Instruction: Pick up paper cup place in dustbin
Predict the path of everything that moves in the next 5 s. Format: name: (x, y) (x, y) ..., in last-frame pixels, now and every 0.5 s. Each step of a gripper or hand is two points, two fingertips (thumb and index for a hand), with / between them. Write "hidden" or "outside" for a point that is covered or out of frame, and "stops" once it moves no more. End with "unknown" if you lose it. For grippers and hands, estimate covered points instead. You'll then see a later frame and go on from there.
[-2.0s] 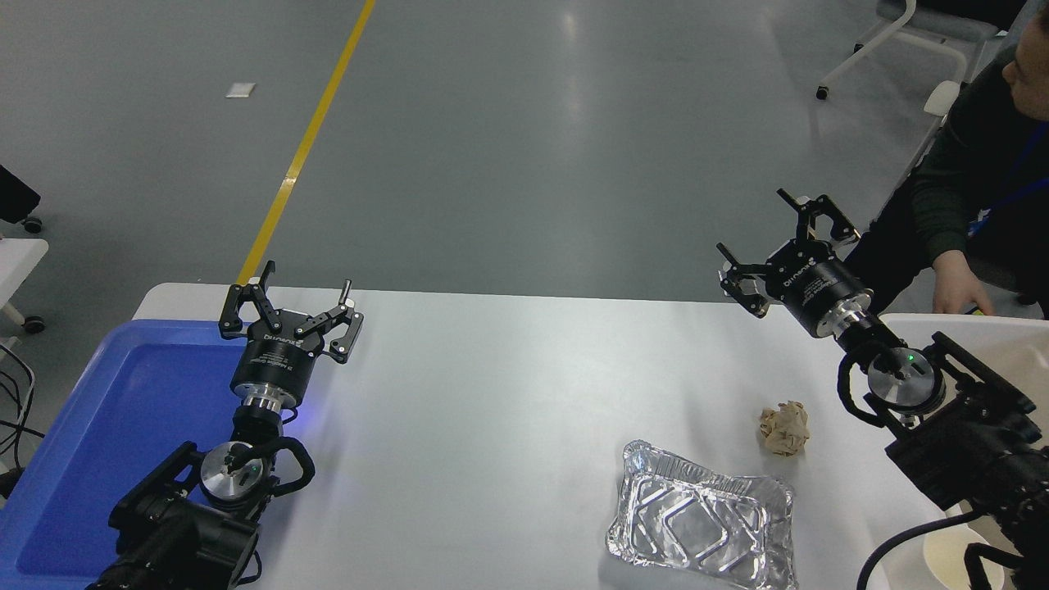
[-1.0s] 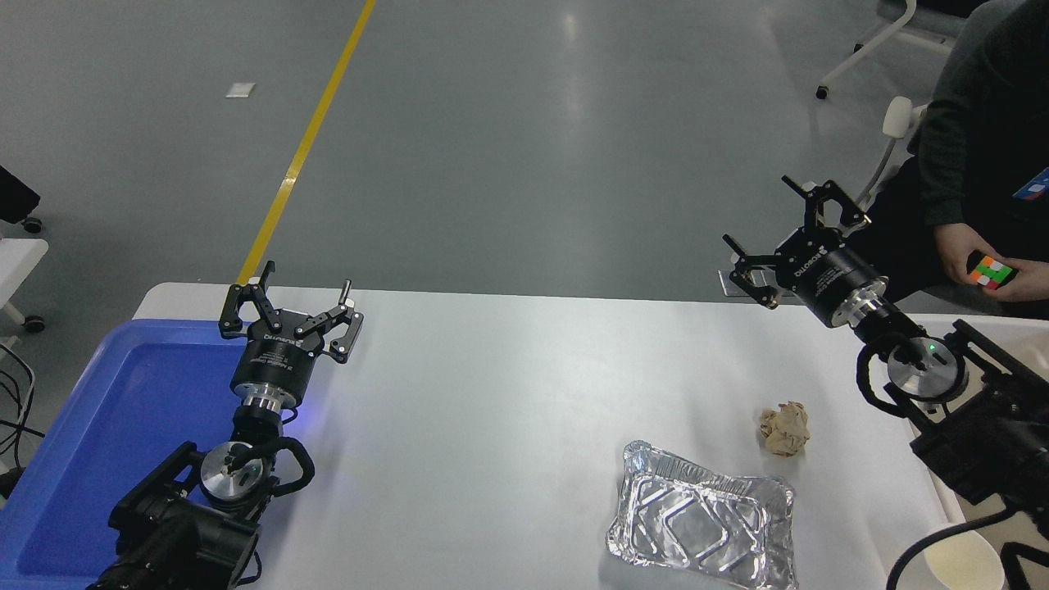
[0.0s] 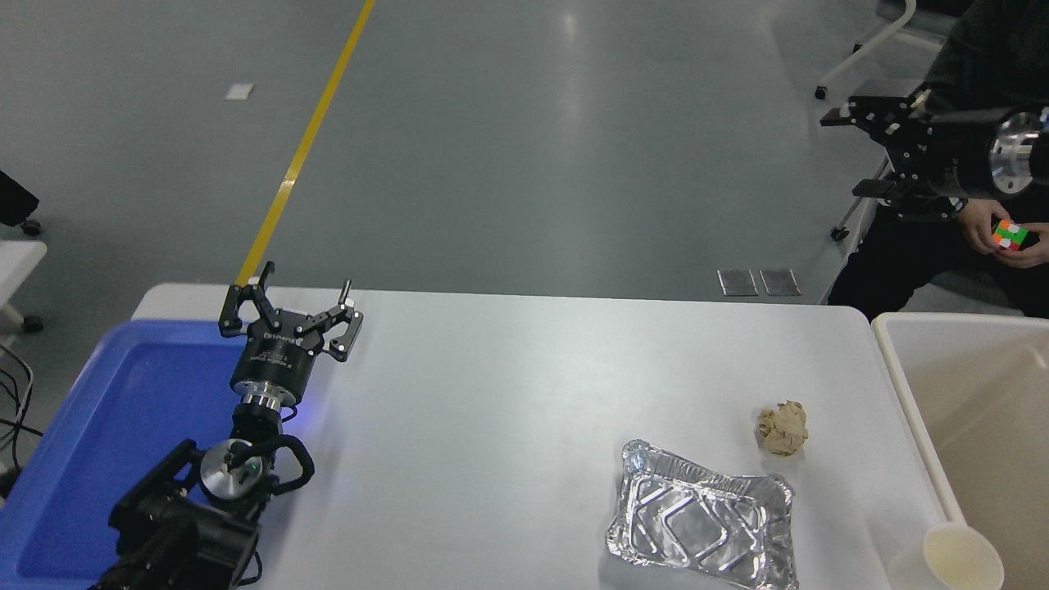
white paper cup: (946, 560) (946, 560) (946, 560) (946, 560) (946, 560) (946, 560) (946, 560) (946, 560) (943, 560) (948, 557) (959, 520)
Rubik's cube: (1010, 236) (1021, 249) hidden (1008, 261) stops
right gripper: (854, 192)/(821, 121) (825, 205)/(748, 176) (865, 312)/(788, 304) (1010, 395)/(901, 384) outside outside (987, 546)/(980, 536) (959, 559)/(949, 546) (956, 570)/(947, 557) (973, 569)/(967, 557) (984, 535)/(978, 525)
human hand on the left: (1005, 218)/(993, 251) (1019, 231)/(1006, 264) outside (1008, 243)/(992, 274) (1013, 238)/(997, 270) (1013, 236)/(995, 269) (1010, 234)/(993, 267) (1011, 237)/(993, 269) (1009, 240)/(992, 272) (1000, 203)/(985, 229) (989, 150)/(976, 169)
human hand on the right: (1023, 226)/(998, 254) (1041, 259)/(1014, 269) outside (1020, 247)/(1000, 277) stops

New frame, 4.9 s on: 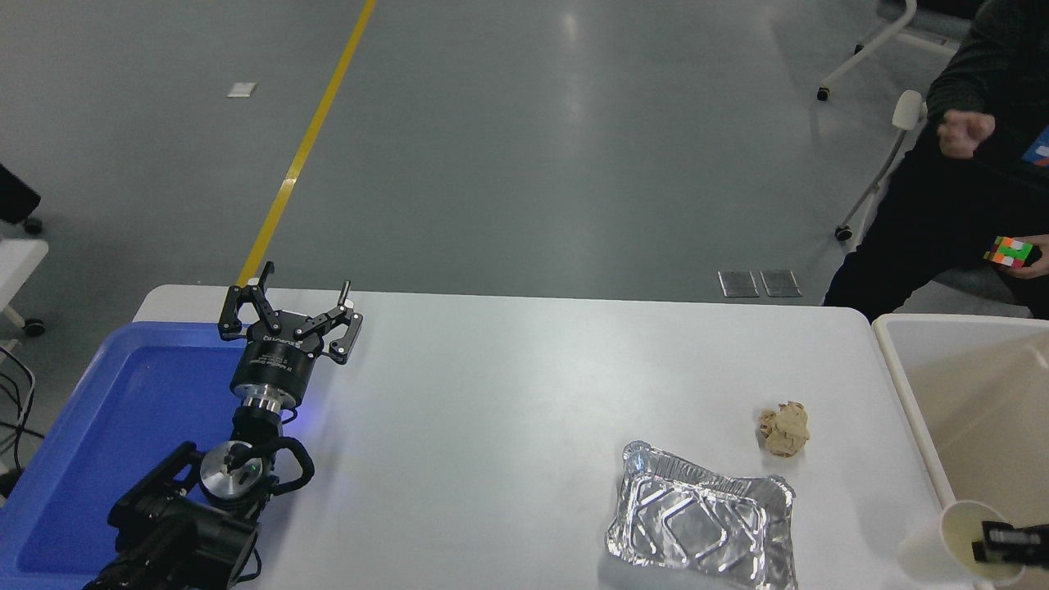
white paper cup: (954, 542) (978, 431) (1006, 261) hidden hidden hidden (1039, 436) hidden hidden hidden hidden
Rubik's cube: (1011, 252) (1019, 264) (1022, 271) (1023, 258) (1029, 240) (1036, 266) hidden hidden (1033, 313) stops
right gripper: (979, 557)/(974, 547) (1004, 445)/(998, 436) outside outside outside outside outside (1036, 431)/(1039, 416) outside (1024, 229)/(995, 197) (944, 212)/(895, 192)
human hand on the left: (983, 126)/(972, 143) (1011, 246)/(990, 275) outside (1034, 241)/(1008, 267) (1039, 227)/(1014, 252) (1044, 249)/(1026, 282) (1041, 293)/(1022, 316) (1041, 192)/(1035, 189) (1019, 139)/(993, 153) outside outside
human hand on the right: (1023, 239)/(1003, 270) (1024, 247)/(1016, 280) (1035, 265)/(1016, 284) (1040, 247)/(1027, 276) outside outside outside outside outside outside outside

